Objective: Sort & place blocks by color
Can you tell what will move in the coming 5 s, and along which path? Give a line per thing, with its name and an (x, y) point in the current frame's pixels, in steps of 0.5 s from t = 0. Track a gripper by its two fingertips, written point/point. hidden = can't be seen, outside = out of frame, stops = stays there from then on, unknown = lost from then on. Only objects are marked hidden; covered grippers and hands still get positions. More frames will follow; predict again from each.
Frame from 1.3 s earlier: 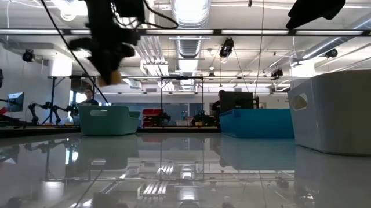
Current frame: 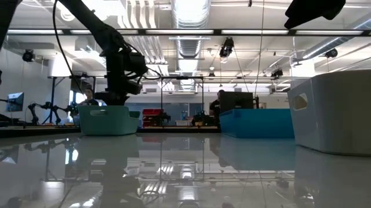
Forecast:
robot's left gripper: (117, 113)/(115, 114) (131, 84)/(131, 85) (139, 36)/(139, 36) (115, 51)/(115, 51) (106, 65)/(106, 65) (100, 68)/(100, 68) (96, 45)/(96, 45) (96, 44)/(96, 44) (97, 50)/(97, 50) (99, 57)/(99, 57) (100, 63)/(100, 63)
robot's right gripper: (289, 17)/(288, 27) (283, 29)/(281, 33) (244, 43)/(241, 45) (243, 65)/(241, 66) (268, 60)/(266, 61) (285, 51)/(282, 53) (297, 39)/(294, 40) (300, 43)/(297, 44) stops

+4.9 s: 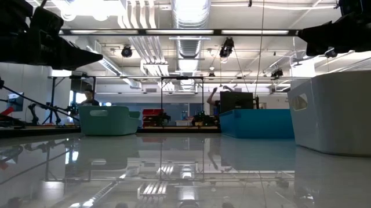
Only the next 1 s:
robot's left gripper: (100, 62)/(100, 62) (100, 67)/(100, 67) (100, 73)/(100, 73)

